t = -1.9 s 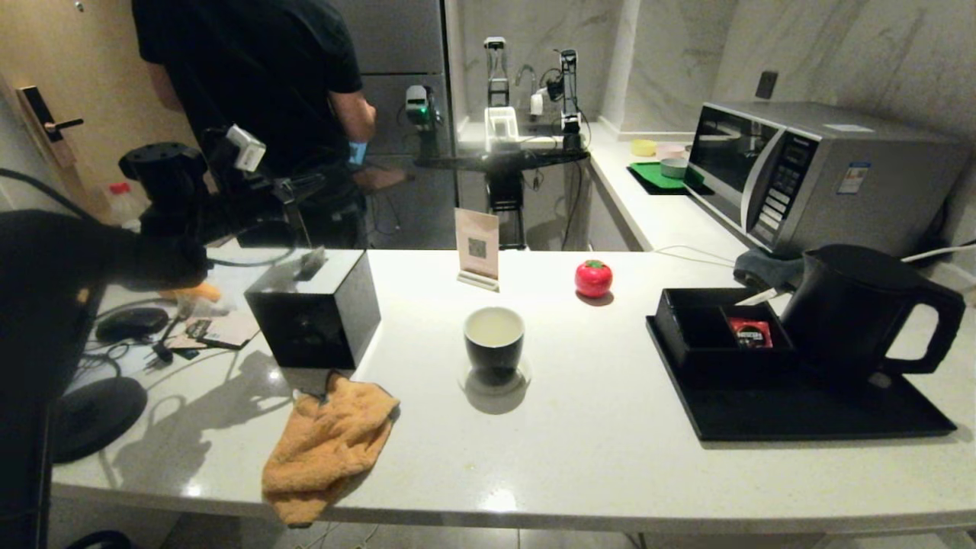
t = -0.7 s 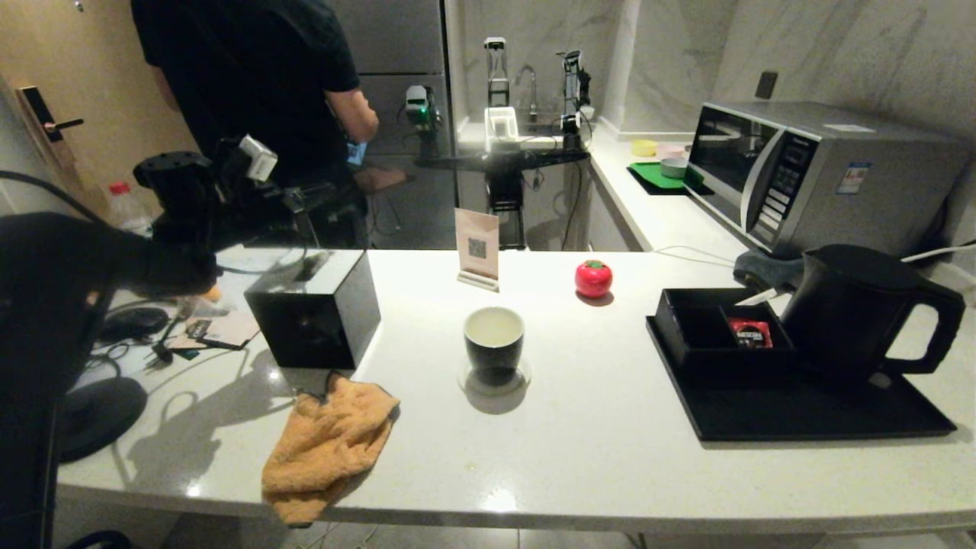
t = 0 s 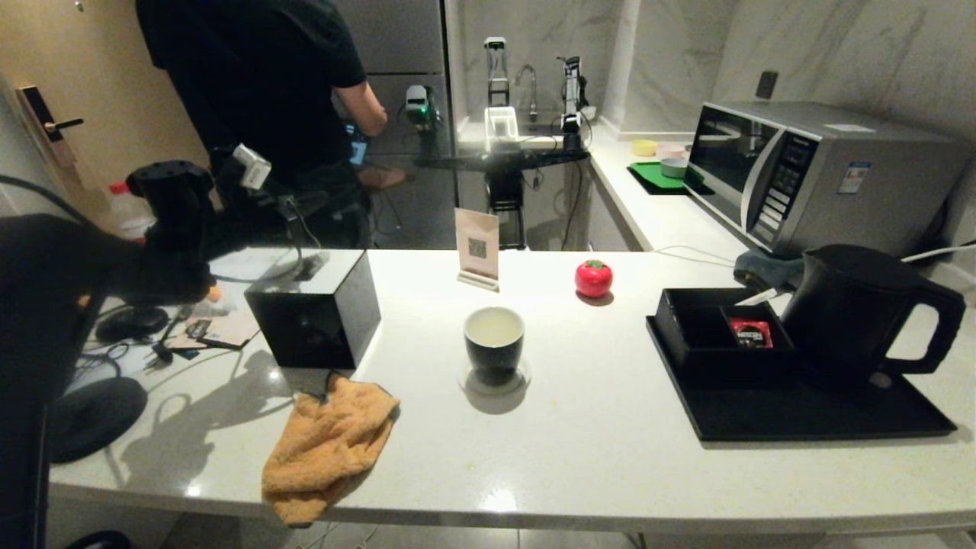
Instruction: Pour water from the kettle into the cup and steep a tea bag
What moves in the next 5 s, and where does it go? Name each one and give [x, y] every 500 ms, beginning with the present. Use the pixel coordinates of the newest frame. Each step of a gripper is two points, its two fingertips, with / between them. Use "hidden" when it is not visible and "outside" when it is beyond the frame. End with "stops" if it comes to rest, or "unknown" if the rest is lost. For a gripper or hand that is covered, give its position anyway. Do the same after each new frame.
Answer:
robot's left gripper: [324, 193]/[325, 193] [316, 184]/[316, 184] [295, 177]/[296, 177] [286, 173]/[296, 178] [272, 164]/[304, 183] [267, 164]/[307, 187] [269, 159]/[311, 179] [288, 147]/[313, 155] [315, 166]/[316, 166] [315, 193]/[316, 193] [336, 211]/[337, 211]

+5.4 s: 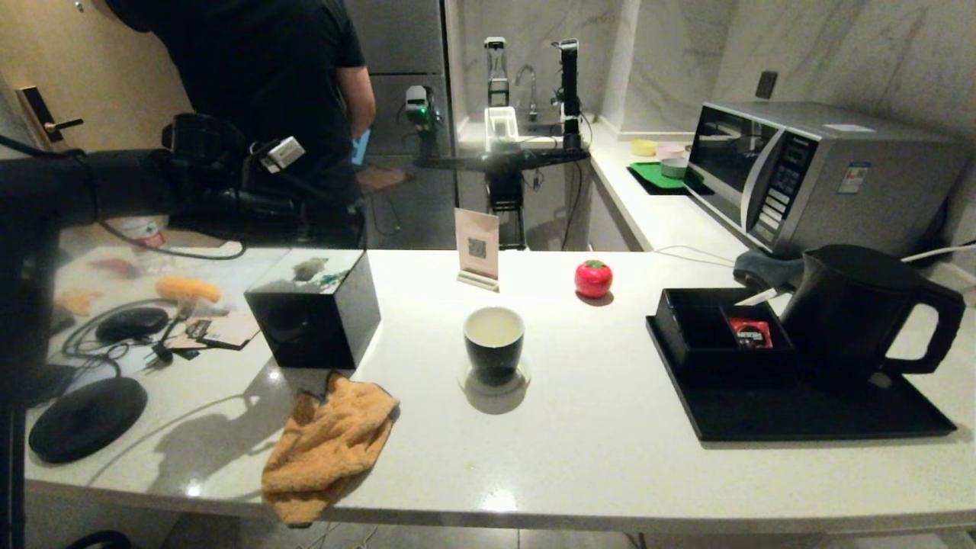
robot's left gripper: [350, 229]/[351, 229] [338, 253]/[339, 253] [325, 253]/[326, 253] [318, 253]/[319, 254] [313, 253]/[314, 253] [319, 252]/[320, 252] [311, 260]/[312, 260] [311, 258]/[312, 258] [320, 255]/[321, 255] [316, 260]/[317, 260] [319, 266]/[320, 266]

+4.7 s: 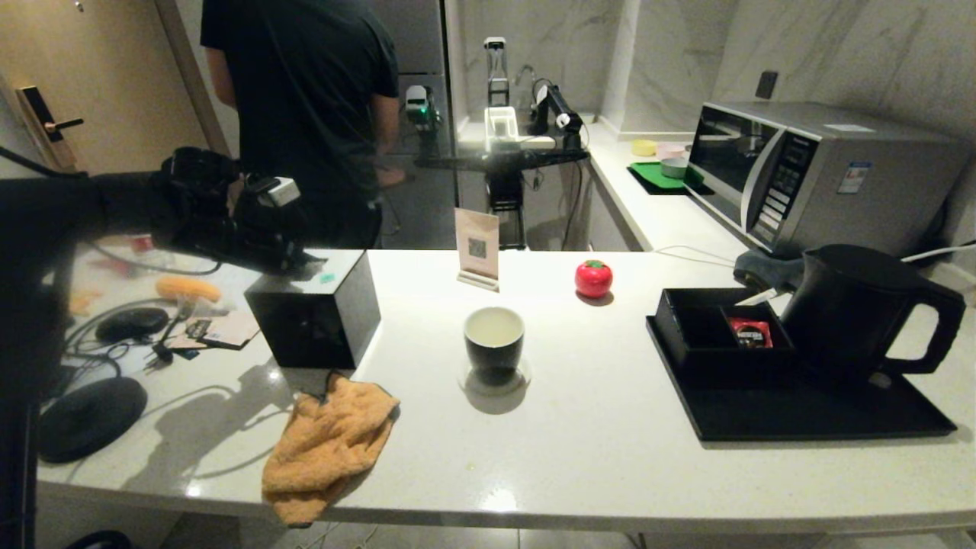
robot's left gripper: [317, 263]/[318, 263] [318, 266]/[319, 267] [314, 255]/[316, 256] [316, 248]/[317, 249] [322, 259]/[323, 259] [328, 272]/[329, 272] [319, 264]/[320, 264] [309, 239]/[310, 239] [268, 169]/[269, 170] [210, 163]/[212, 164] [205, 323]/[207, 324]

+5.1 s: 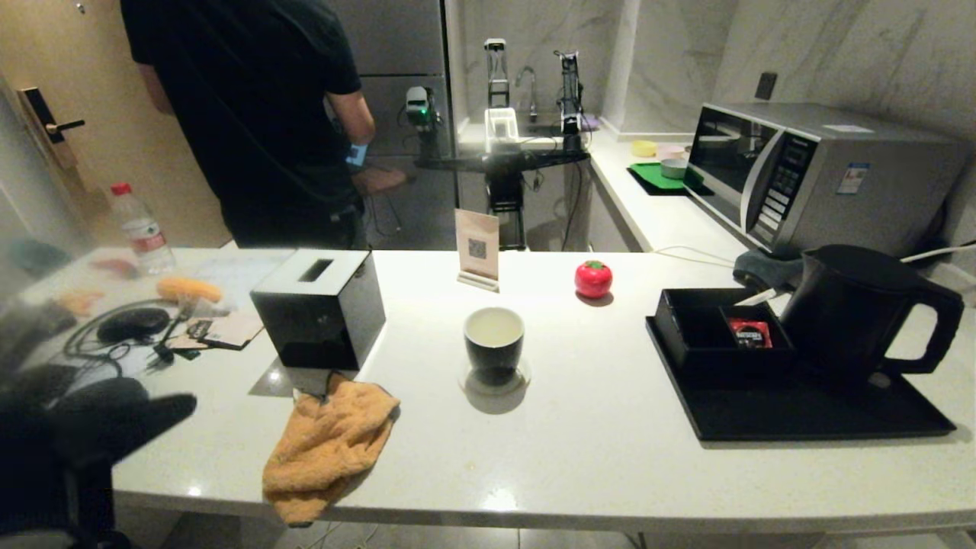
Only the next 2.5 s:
robot's left gripper: [194, 390]/[196, 391] outside outside outside stops

